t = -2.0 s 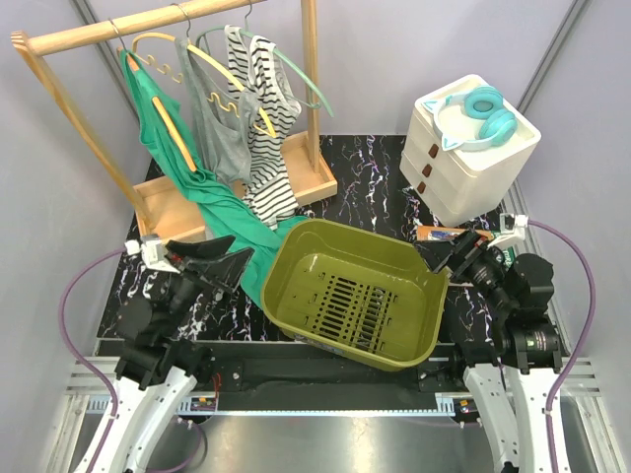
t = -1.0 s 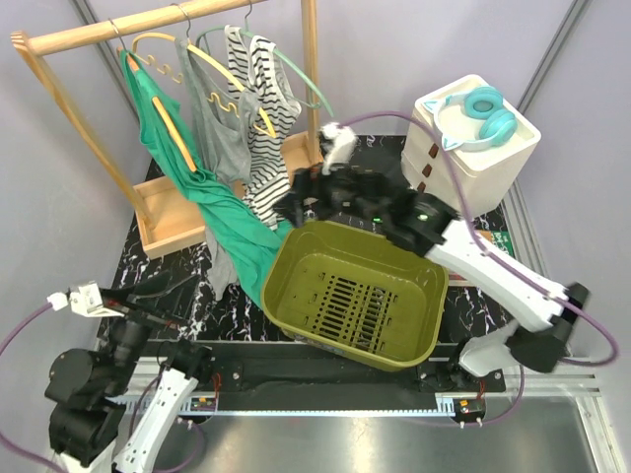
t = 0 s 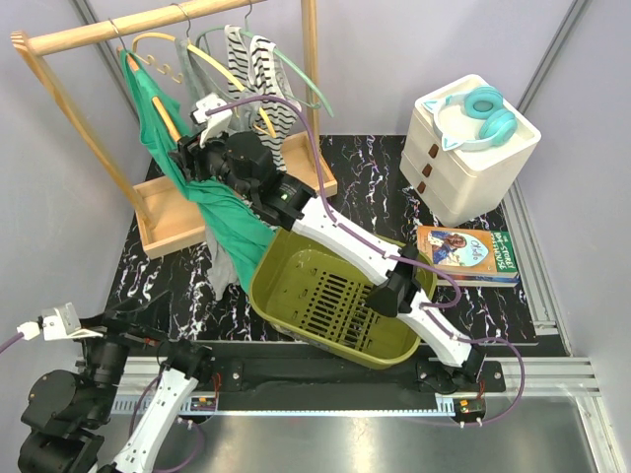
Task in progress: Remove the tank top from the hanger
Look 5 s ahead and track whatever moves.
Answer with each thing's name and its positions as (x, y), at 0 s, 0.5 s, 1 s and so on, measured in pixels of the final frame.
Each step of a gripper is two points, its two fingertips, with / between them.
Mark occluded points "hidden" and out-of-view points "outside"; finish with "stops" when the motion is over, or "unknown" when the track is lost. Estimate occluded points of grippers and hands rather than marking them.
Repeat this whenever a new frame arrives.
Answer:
green tank top: (206, 187) (200, 184) (196, 184) (196, 184) (192, 180) (193, 193) (211, 207) (227, 230) (238, 249) (246, 253) (254, 256)
orange hanger: (156, 102) (138, 96) (133, 97) (135, 96) (126, 90) (147, 122) (193, 156) (226, 203) (249, 231) (272, 243) (294, 235)
robot's left gripper: (135, 297)/(166, 290) (132, 299)/(163, 291) (133, 299)/(163, 291) (137, 300)/(166, 292) (141, 300)/(168, 293) (144, 300)/(172, 293) (146, 279)/(177, 275) (170, 231)/(203, 227) (204, 218)/(221, 217) (208, 221)/(208, 221) (172, 218)/(172, 218)
robot's right gripper: (169, 153)/(188, 141) (173, 143)/(177, 141) (167, 140)/(171, 138) (164, 134)/(168, 132) (155, 130)/(159, 128) (177, 169)/(181, 167) (252, 207)/(255, 204) (299, 247)/(301, 244) (310, 260)/(311, 257) (334, 270)/(335, 267) (377, 277)/(378, 274)

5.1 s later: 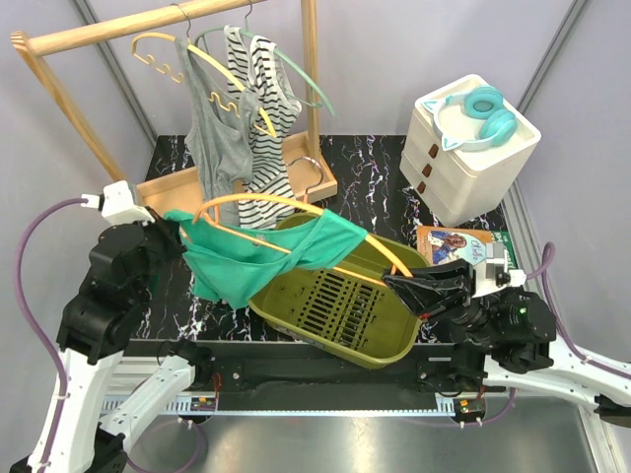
green tank top: (255, 256) (236, 252) (234, 253) (233, 263) (233, 267) (233, 274) (233, 285) (234, 299) stops
orange hanger: (300, 232) (242, 196) (217, 199) (214, 217) (214, 222) (179, 208) (128, 188) (167, 217) (198, 228) (210, 207) (174, 110)
robot's left gripper: (175, 221)/(175, 221) (164, 228)/(187, 222) (160, 222)/(192, 213) (169, 209)/(174, 191) (183, 204)/(182, 188) (177, 185)/(177, 185) (158, 165)/(158, 165) (173, 192)/(173, 192) (171, 202)/(171, 202) (161, 225)/(153, 207) (157, 264)/(173, 252)
robot's right gripper: (381, 273)/(382, 269) (301, 233)/(303, 230) (271, 225)/(273, 222) (281, 253)/(283, 249) (286, 262)/(288, 258) (278, 269)/(288, 252) (245, 260)/(267, 238) (245, 288)/(261, 258) (260, 280)/(266, 267) (268, 259)/(270, 257) (224, 171)/(226, 170)

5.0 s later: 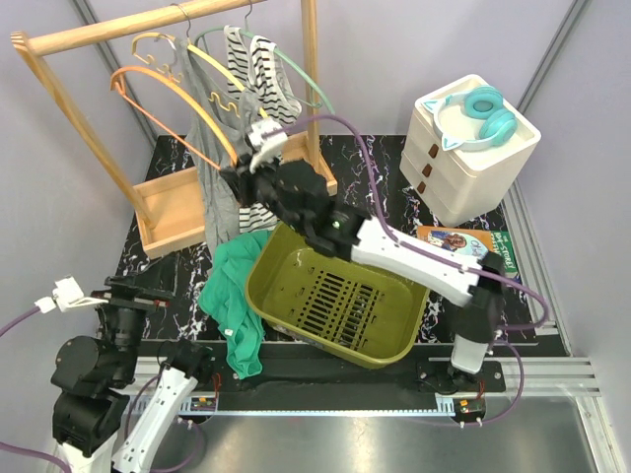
green tank top: (234, 299) (234, 299) (234, 299) (234, 299) (234, 299) (234, 299) (235, 299) (225, 280) (208, 253) (263, 188) (336, 259)
orange hanger: (175, 110) (137, 92) (132, 86) (145, 80) (153, 87) (166, 98) (168, 97) (166, 97) (169, 95) (166, 88) (173, 86)
robot's left gripper: (158, 264)/(173, 252) (153, 281)/(175, 269) (150, 283)/(174, 273) (153, 284)/(177, 274) (180, 277)/(208, 264) (198, 293)/(224, 269) (218, 319)/(240, 293) (220, 301)/(220, 301) (198, 229)/(198, 229) (257, 157)/(257, 157) (323, 210)/(323, 210)
robot's right gripper: (224, 171)/(226, 169) (191, 147)/(193, 145) (185, 146)/(187, 144) (191, 140)/(193, 138) (188, 173)/(217, 161) (255, 193)/(290, 179) (320, 232)/(349, 219) (340, 241)/(367, 230) (341, 239)/(369, 228) (352, 235)/(382, 225) (378, 234)/(410, 230)

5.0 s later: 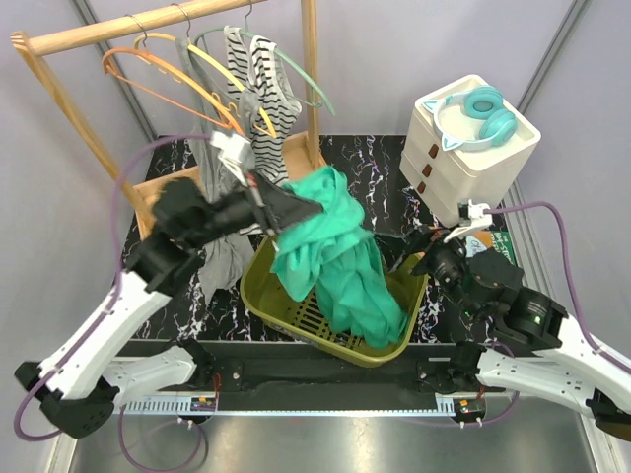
green tank top: (336, 258) (335, 293) (333, 302) stops
orange hanger: (174, 86) (172, 90) (176, 91) (171, 94) (171, 96) (173, 96) (175, 96) (176, 99) (173, 99) (173, 100) (182, 100)
gray tank top: (222, 169) (222, 166) (223, 166) (223, 166) (223, 166) (227, 165) (235, 164) (241, 167) (249, 173) (273, 189) (284, 204)
yellow hanger: (203, 76) (203, 76) (203, 76) (203, 76) (202, 76) (206, 75) (218, 75) (228, 82) (242, 97) (261, 135) (284, 156)
robot's left gripper: (319, 203)/(319, 203) (304, 263)/(320, 268) (231, 256)/(257, 264) (210, 270)/(236, 276) (205, 272)/(229, 279) (206, 274)/(230, 281) (209, 274)/(233, 281) (212, 274)/(237, 280) (212, 274)/(238, 280) (219, 252)/(246, 259) (236, 193)/(269, 200)
robot's right gripper: (376, 234)/(408, 229) (349, 232)/(385, 225) (281, 191)/(317, 175) (247, 140)/(275, 123) (248, 125)/(255, 119) (242, 126)/(245, 124) (257, 118)/(259, 117) (264, 120)/(266, 119) (280, 137)/(283, 136) (318, 192)/(320, 190) (342, 221)/(344, 220)

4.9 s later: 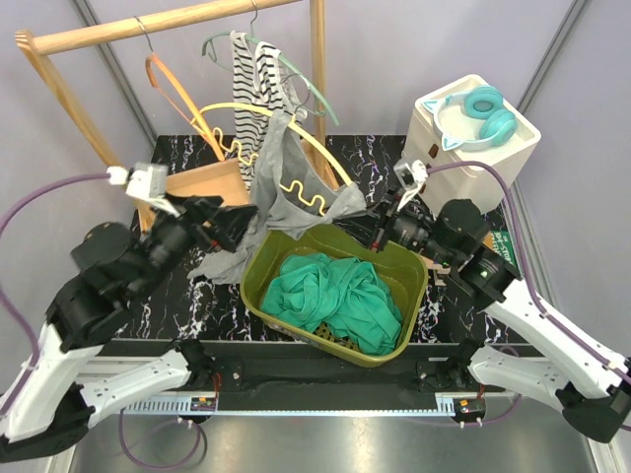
gray tank top: (279, 202) (299, 211) (307, 219) (315, 226) (312, 230) (290, 232) (281, 230) (252, 233) (247, 234) (250, 235) (249, 246)
yellow hanger: (275, 153) (314, 168) (322, 185) (330, 199) (349, 221) (359, 246) (332, 218) (265, 198) (237, 199) (233, 204) (232, 228)
robot's left gripper: (224, 198)/(256, 205) (237, 183)/(268, 190) (285, 177)/(312, 185) (314, 183)/(333, 187) (297, 169)/(297, 169) (242, 172)/(242, 172) (242, 197)/(242, 197) (180, 229)/(186, 228) (165, 241)/(195, 236) (156, 242)/(180, 234) (189, 215)/(197, 202)
robot's right gripper: (335, 219)/(337, 217) (369, 228)/(370, 227) (376, 243)/(377, 242) (382, 256)/(384, 254) (403, 278)/(405, 276) (427, 307)/(428, 304) (411, 287)/(412, 285) (330, 245)/(330, 243) (309, 241)/(309, 239) (307, 244)/(308, 241) (302, 266)/(302, 264)

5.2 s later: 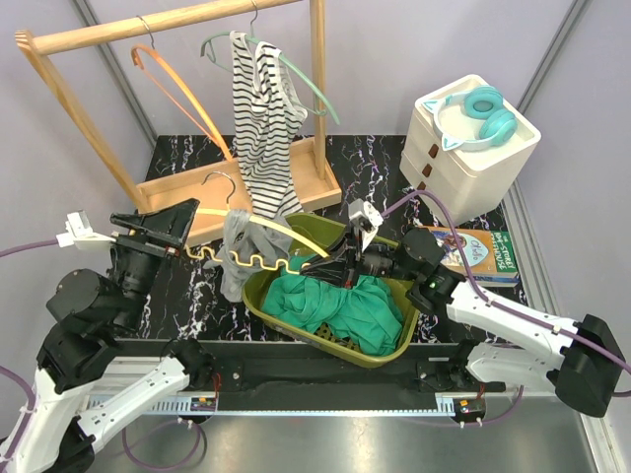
gray tank top: (248, 249) (245, 252) (204, 263) (197, 278) (198, 296) stops
yellow hanger: (232, 236) (205, 239) (116, 216) (106, 217) (144, 248) (177, 235) (232, 223) (278, 221) (268, 161) (226, 89) (204, 76)
robot's left gripper: (191, 214)/(195, 199) (178, 200)/(178, 199) (133, 194)/(134, 193) (132, 193)/(133, 192) (119, 219)/(119, 218) (130, 215)/(129, 215) (176, 230)/(176, 215) (147, 250)/(162, 246) (148, 254)/(169, 251) (170, 262)/(192, 259) (186, 275)/(209, 264)
robot's right gripper: (301, 269)/(301, 266) (287, 277)/(288, 274) (256, 254)/(269, 232) (252, 265)/(266, 243) (237, 283)/(247, 255) (252, 277)/(252, 276) (300, 271)/(301, 269) (343, 282)/(344, 280) (317, 202)/(319, 201) (273, 141)/(275, 139) (248, 137)/(250, 135)

